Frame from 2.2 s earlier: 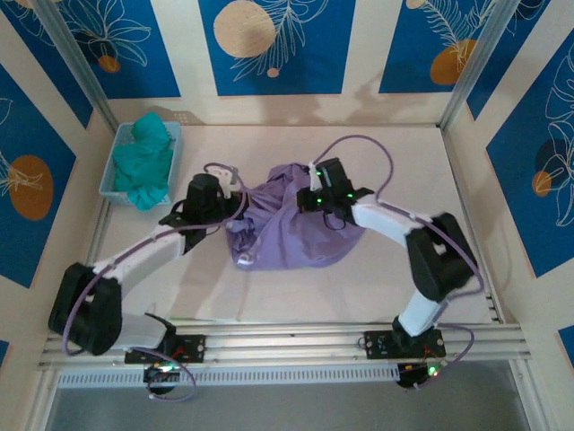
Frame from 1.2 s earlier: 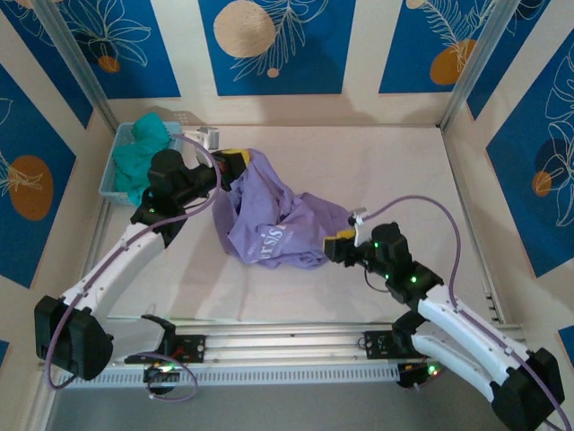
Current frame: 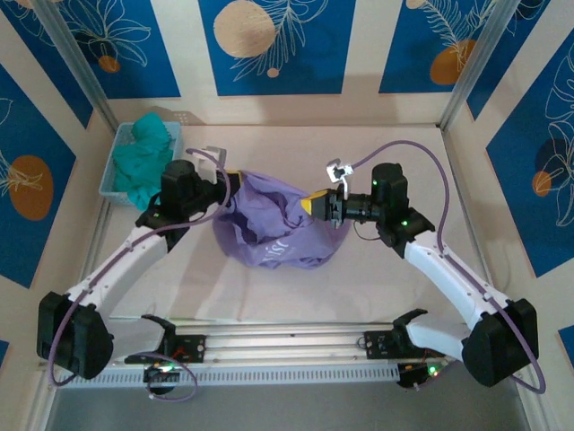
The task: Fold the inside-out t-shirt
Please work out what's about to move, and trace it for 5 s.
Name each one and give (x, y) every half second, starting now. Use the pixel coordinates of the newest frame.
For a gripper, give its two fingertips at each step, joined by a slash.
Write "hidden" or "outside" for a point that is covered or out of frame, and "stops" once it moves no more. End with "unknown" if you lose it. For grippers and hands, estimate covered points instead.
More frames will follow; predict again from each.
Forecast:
robot's left gripper: (239, 174)/(239, 174) (242, 195)/(258, 205) (271, 201)/(289, 221) (278, 197)/(288, 206) (288, 205)/(289, 205) (283, 203)/(284, 203) (284, 205)/(284, 205) (284, 206)/(284, 206) (284, 207)/(284, 207) (273, 199)/(274, 199) (253, 200)/(266, 205)
robot's right gripper: (303, 201)/(303, 201) (301, 204)/(301, 204) (304, 203)/(304, 203) (308, 202)/(308, 202) (311, 202)/(311, 202) (319, 207)/(326, 204) (301, 233)/(305, 229) (295, 222)/(303, 219) (294, 209)/(302, 207) (305, 199)/(305, 199) (300, 202)/(300, 202)

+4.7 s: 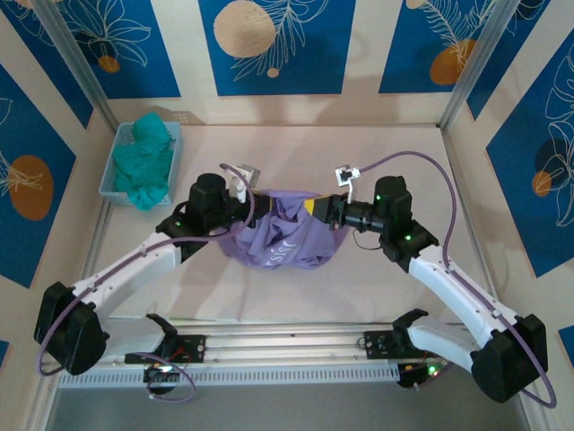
robot's left gripper: (270, 197)/(271, 198) (246, 202)/(261, 210) (279, 217)/(288, 225) (287, 210)/(290, 213) (288, 204)/(288, 204) (278, 196)/(278, 196) (276, 198)/(276, 198) (276, 198)/(276, 198) (262, 191)/(262, 191) (250, 203)/(260, 208) (270, 204)/(282, 216)
robot's right gripper: (306, 202)/(306, 202) (300, 200)/(300, 200) (299, 199)/(299, 199) (302, 199)/(302, 199) (309, 196)/(309, 196) (310, 196)/(312, 196) (299, 226)/(308, 220) (292, 223)/(294, 222) (299, 211)/(299, 211) (294, 206)/(294, 206) (297, 207)/(297, 206)

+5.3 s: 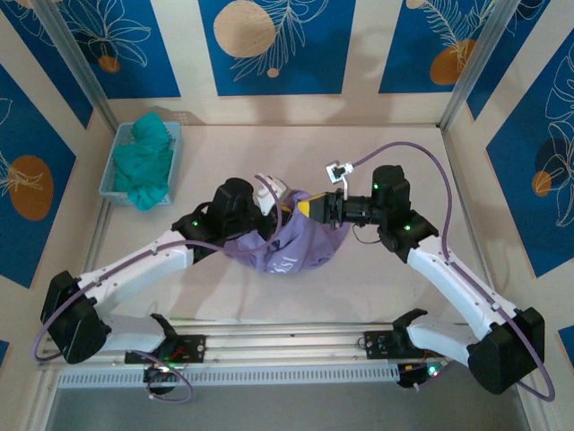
robot's left gripper: (285, 207)/(288, 210) (284, 208)/(284, 208) (285, 208)/(285, 208) (284, 208)/(284, 208) (284, 209)/(284, 209) (278, 205)/(278, 205) (259, 207)/(272, 218) (280, 216)/(289, 226) (283, 219)/(283, 219) (284, 220)/(284, 220) (264, 222)/(264, 222)
robot's right gripper: (300, 205)/(300, 205) (316, 204)/(316, 204) (318, 210)/(323, 206) (296, 226)/(300, 219) (290, 218)/(294, 211) (295, 220)/(295, 220) (289, 211)/(289, 211) (288, 204)/(288, 204) (308, 207)/(313, 205) (302, 223)/(307, 220) (325, 199)/(325, 199)

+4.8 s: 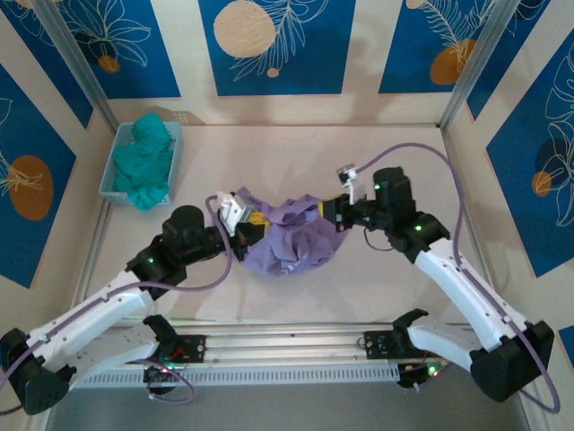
robot's left gripper: (269, 219)/(269, 219) (265, 223)/(266, 224) (257, 217)/(273, 234) (292, 207)/(301, 218) (301, 221)/(301, 222) (302, 213)/(302, 213) (301, 212)/(301, 213) (301, 214)/(301, 214) (270, 203)/(275, 205) (265, 209)/(274, 219) (295, 222)/(302, 231)
robot's right gripper: (319, 204)/(319, 204) (321, 204)/(321, 204) (317, 206)/(317, 206) (313, 209)/(313, 209) (317, 209)/(320, 207) (330, 219)/(339, 216) (320, 231)/(328, 229) (322, 219)/(325, 218) (314, 224)/(314, 224) (312, 219)/(312, 219) (313, 219)/(313, 219)

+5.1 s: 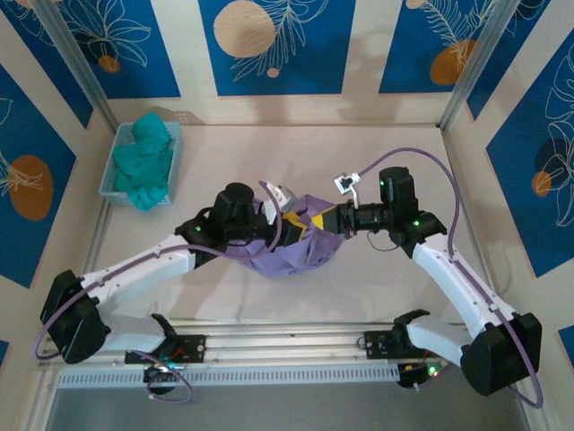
purple t-shirt: (283, 233) (283, 233) (283, 233) (283, 233) (283, 233) (283, 233) (283, 233) (283, 233) (280, 230) (274, 224) (273, 220)
robot's left gripper: (301, 222)/(305, 228) (308, 222)/(308, 222) (307, 226)/(307, 226) (306, 227)/(306, 227) (299, 222)/(300, 225) (263, 219)/(275, 227) (277, 221)/(287, 225) (288, 216)/(290, 217) (266, 188)/(266, 188) (225, 163)/(225, 163) (217, 173)/(217, 173)
robot's right gripper: (314, 219)/(314, 219) (318, 222)/(319, 220) (316, 226)/(322, 220) (310, 227)/(319, 216) (316, 216)/(316, 216) (326, 223)/(326, 223) (327, 222)/(327, 222) (328, 220)/(328, 220) (331, 205)/(331, 205) (323, 201)/(335, 200) (319, 213)/(327, 213)

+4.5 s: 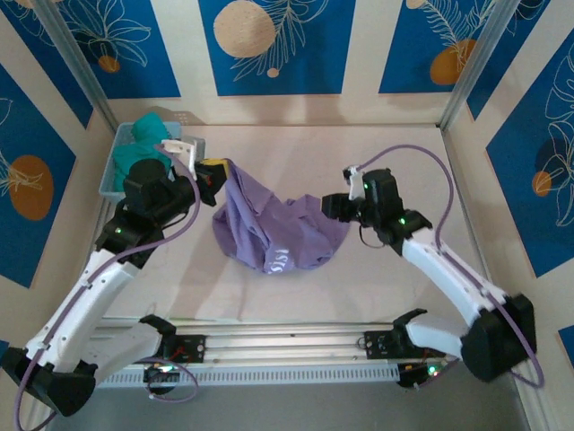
purple t-shirt: (274, 224) (273, 220) (267, 216) (245, 208) (261, 231) (261, 231) (261, 231) (261, 231) (265, 229) stops
robot's left gripper: (225, 162)/(225, 162) (217, 173)/(217, 173) (183, 141)/(183, 141) (133, 113)/(133, 113) (181, 185)/(181, 185) (188, 188)/(188, 188) (189, 187)/(189, 187) (190, 188)/(190, 188) (163, 172)/(163, 172) (178, 177)/(178, 177) (180, 177)/(180, 177)
robot's right gripper: (323, 201)/(335, 200) (319, 213)/(327, 212) (367, 157)/(367, 157) (373, 178)/(374, 179) (338, 227)/(351, 229) (314, 235)/(326, 232) (312, 227)/(323, 223) (306, 224)/(308, 223) (337, 213)/(337, 213) (318, 232)/(329, 228) (323, 229)/(337, 221)

